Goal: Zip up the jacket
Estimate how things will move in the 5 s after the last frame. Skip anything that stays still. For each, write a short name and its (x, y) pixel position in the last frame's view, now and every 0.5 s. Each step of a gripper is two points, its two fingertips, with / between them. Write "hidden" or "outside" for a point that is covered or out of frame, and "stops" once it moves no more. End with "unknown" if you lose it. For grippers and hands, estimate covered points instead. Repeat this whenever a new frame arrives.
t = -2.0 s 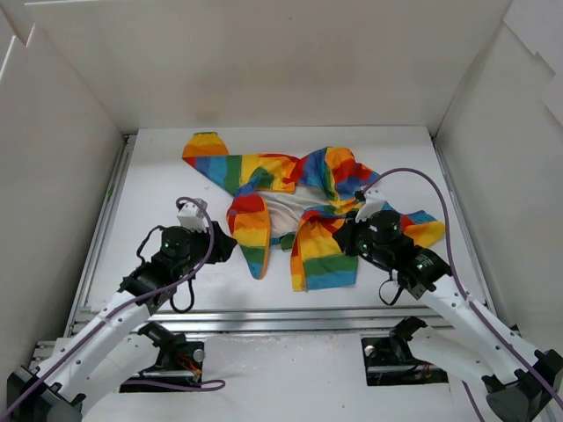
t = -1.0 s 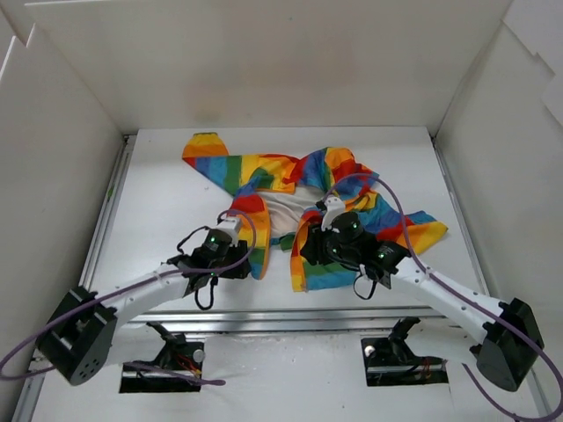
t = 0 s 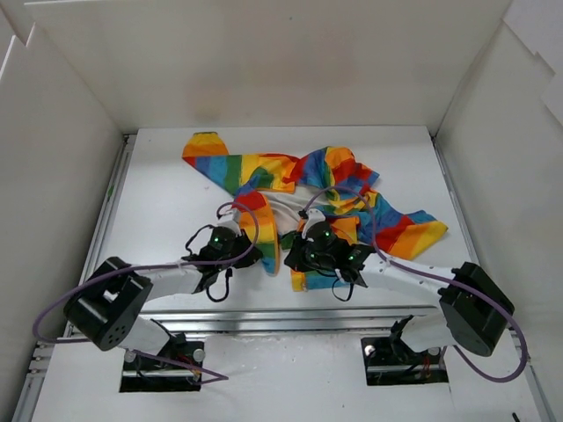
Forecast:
robot's left gripper: (262, 253)/(262, 253) (249, 239)/(249, 239) (249, 240)/(249, 240) (247, 244)/(247, 244) (232, 244)/(239, 244) (239, 245)/(249, 249) (246, 245)/(249, 247) (245, 244)/(255, 248) (252, 245)/(256, 247) (255, 246)/(255, 246) (244, 242)/(244, 242)
robot's right gripper: (284, 262)/(284, 262) (264, 254)/(281, 253) (254, 252)/(261, 251) (255, 248)/(255, 248) (248, 227)/(248, 227) (246, 237)/(246, 237) (246, 238)/(246, 238) (247, 241)/(247, 241) (248, 242)/(248, 242) (249, 242)/(249, 242) (257, 236)/(266, 241)

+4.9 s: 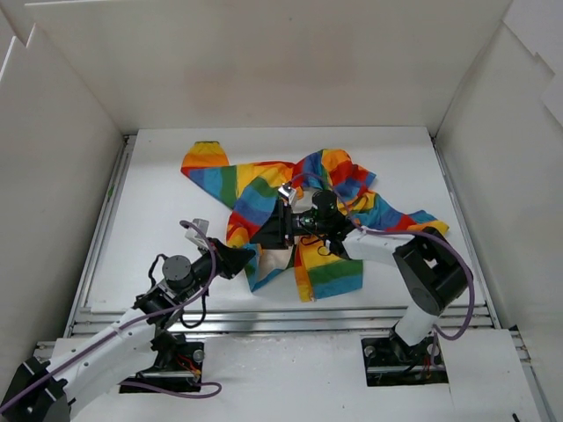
robot's left gripper: (253, 250)/(253, 250) (233, 235)/(233, 235) (241, 238)/(241, 238) (247, 239)/(247, 239) (248, 239)/(248, 239) (249, 240)/(249, 240) (251, 234)/(251, 234) (263, 237)/(263, 237) (269, 236)/(269, 236) (269, 228)/(269, 228) (271, 229)/(271, 229)
robot's right gripper: (251, 240)/(254, 245) (288, 245)/(288, 245) (324, 294)/(329, 294) (314, 291)/(327, 292) (321, 290)/(327, 290) (311, 283)/(311, 283) (290, 236)/(290, 236) stops

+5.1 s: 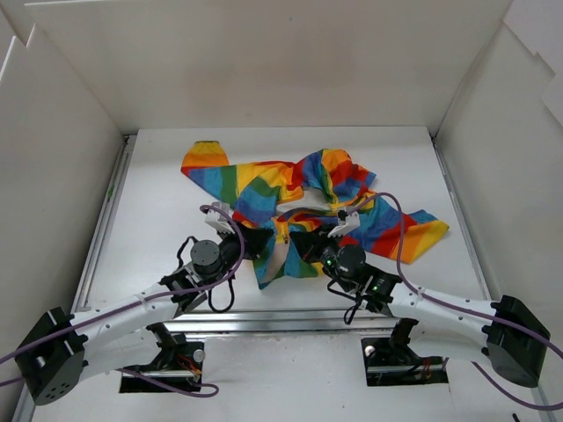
robot's left gripper: (271, 230)/(271, 230) (274, 232)/(274, 232) (275, 233)/(275, 233) (277, 234)/(277, 234) (280, 235)/(280, 235) (282, 234)/(282, 234) (282, 232)/(282, 232) (274, 243)/(274, 243) (273, 249)/(273, 249) (276, 259)/(276, 259) (275, 272)/(275, 272)
robot's right gripper: (291, 232)/(291, 232) (292, 232)/(292, 232) (292, 233)/(292, 233) (292, 232)/(292, 232) (293, 230)/(293, 230) (293, 222)/(293, 222) (289, 220)/(289, 220) (275, 224)/(275, 224) (277, 230)/(277, 230) (283, 237)/(284, 237) (297, 253)/(308, 252)

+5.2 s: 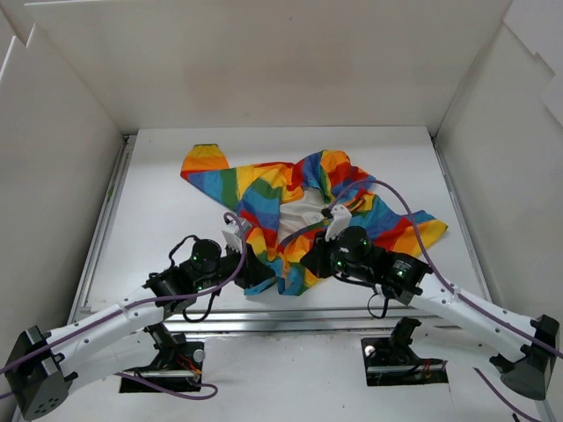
robot's left gripper: (275, 273)/(275, 273) (275, 274)/(275, 274) (276, 275)/(276, 275) (276, 276)/(276, 276) (276, 277)/(276, 277) (275, 292)/(275, 292) stops
robot's right gripper: (300, 261)/(300, 261) (283, 281)/(289, 274) (283, 285)/(288, 279) (285, 281)/(286, 280) (290, 270)/(290, 270) (289, 256)/(289, 256) (281, 283)/(287, 275) (281, 285)/(287, 274) (280, 290)/(284, 282) (282, 291)/(285, 285) (280, 299)/(283, 293)

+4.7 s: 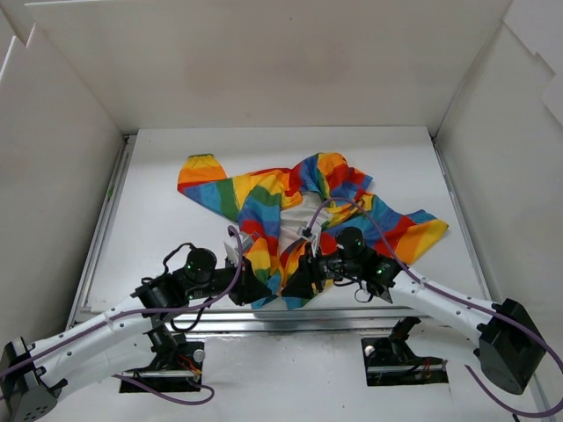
rainbow striped jacket: (309, 218) (308, 218) (306, 220) (305, 222) (308, 217) (316, 205) stops
robot's left gripper: (272, 292)/(272, 292) (272, 292)/(272, 292) (242, 288)/(257, 293) (226, 246)/(238, 243) (261, 198)/(264, 197) (253, 185)/(266, 180) (221, 255)/(227, 251) (233, 244)/(239, 238) (235, 241)/(237, 239) (233, 244)/(233, 244) (236, 249)/(236, 249)
robot's right gripper: (282, 293)/(285, 285) (279, 299)/(282, 293) (286, 288)/(293, 280) (303, 269)/(303, 269) (302, 269)/(302, 269) (295, 243)/(299, 242) (292, 245)/(292, 245) (291, 247)/(291, 247) (292, 247)/(292, 247) (265, 258)/(266, 257) (243, 259)/(247, 257)

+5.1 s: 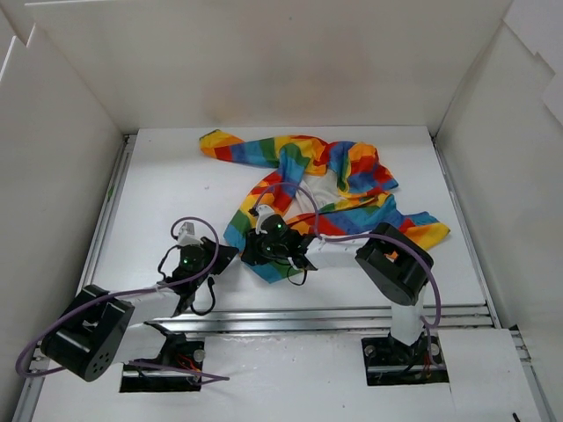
robot's left gripper: (236, 249)/(236, 249) (237, 250)/(237, 250) (237, 250)/(237, 250) (236, 250)/(236, 250) (238, 251)/(238, 251) (239, 252)/(239, 252) (239, 250)/(239, 250) (239, 250)/(239, 250) (239, 249)/(239, 249) (232, 262)/(237, 257) (238, 261)/(240, 259)
robot's right gripper: (242, 258)/(246, 256) (242, 255)/(246, 253) (241, 254)/(243, 253) (239, 258)/(242, 256) (238, 261)/(245, 256) (241, 260)/(247, 256) (242, 259)/(248, 254) (240, 259)/(245, 254) (240, 256)/(242, 254) (255, 257)/(256, 257) (260, 256)/(261, 255)

